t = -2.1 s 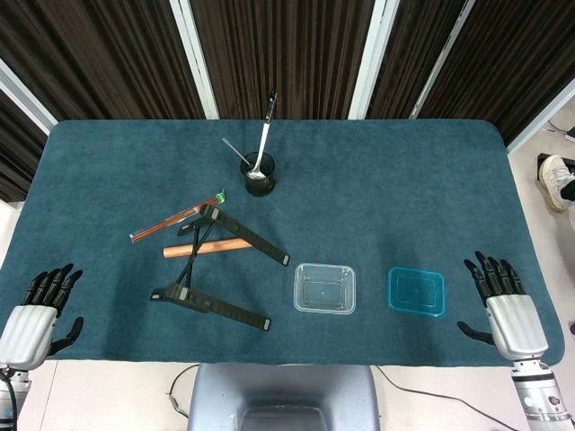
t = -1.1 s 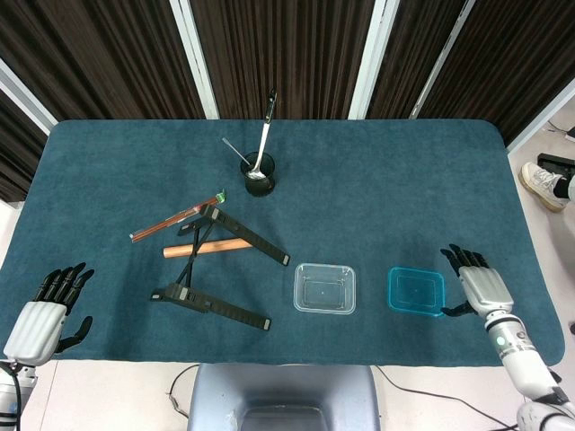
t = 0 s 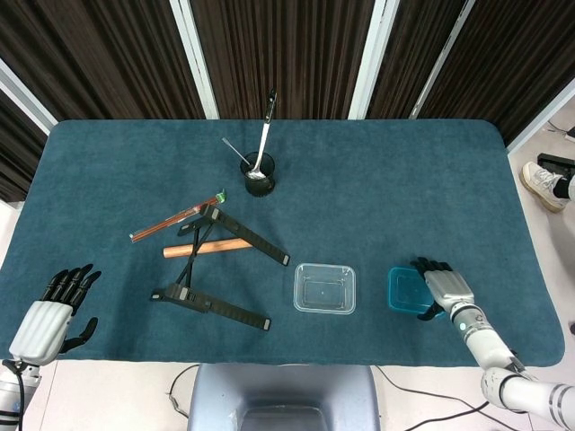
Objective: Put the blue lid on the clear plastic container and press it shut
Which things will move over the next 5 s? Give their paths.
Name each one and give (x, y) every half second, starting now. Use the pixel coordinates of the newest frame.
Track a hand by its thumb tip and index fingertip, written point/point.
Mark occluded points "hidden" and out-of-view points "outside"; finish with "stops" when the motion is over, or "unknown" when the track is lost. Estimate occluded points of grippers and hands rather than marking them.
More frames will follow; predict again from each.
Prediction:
blue translucent lid: (416, 292) (416, 292) (417, 290) (416, 285) (413, 279) (396, 268) (356, 266) (332, 277) (332, 282) (328, 285) (326, 286)
left robot hand: (95, 319)/(100, 272) (93, 317)/(97, 270) (92, 316)/(95, 269) (92, 316)/(95, 269) (92, 316)/(95, 269) (92, 316)/(95, 269) (90, 315)/(93, 269) (86, 314)/(88, 267) stops
right robot hand: (419, 317)/(411, 262) (416, 316)/(409, 262) (415, 314)/(409, 262) (415, 309)/(410, 257) (411, 303)/(408, 250) (396, 295)/(391, 239) (356, 295)/(350, 236) (333, 304)/(326, 247) (334, 309)/(326, 254) (330, 312)/(322, 257) (327, 313)/(319, 258)

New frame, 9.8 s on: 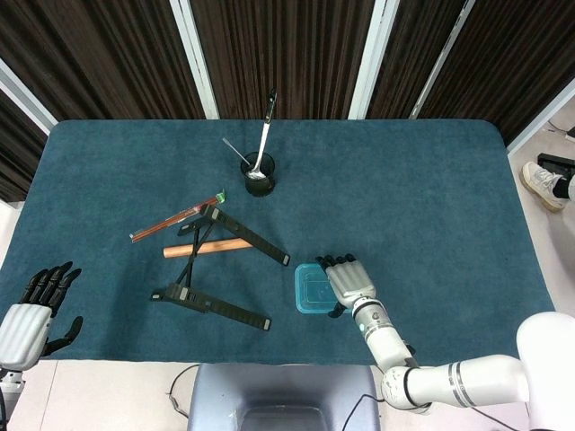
right robot hand: (329, 314)/(316, 258) (332, 315)/(315, 260) (334, 309)/(316, 251) (321, 308)/(304, 261) (317, 307)/(302, 263) stops

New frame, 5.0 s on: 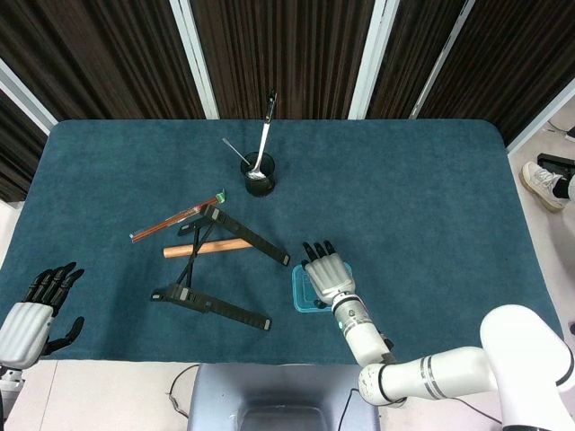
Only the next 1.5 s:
right robot hand: (315, 303)/(303, 264) (325, 292)/(312, 250) (360, 292)/(347, 237) (441, 314)/(447, 254)

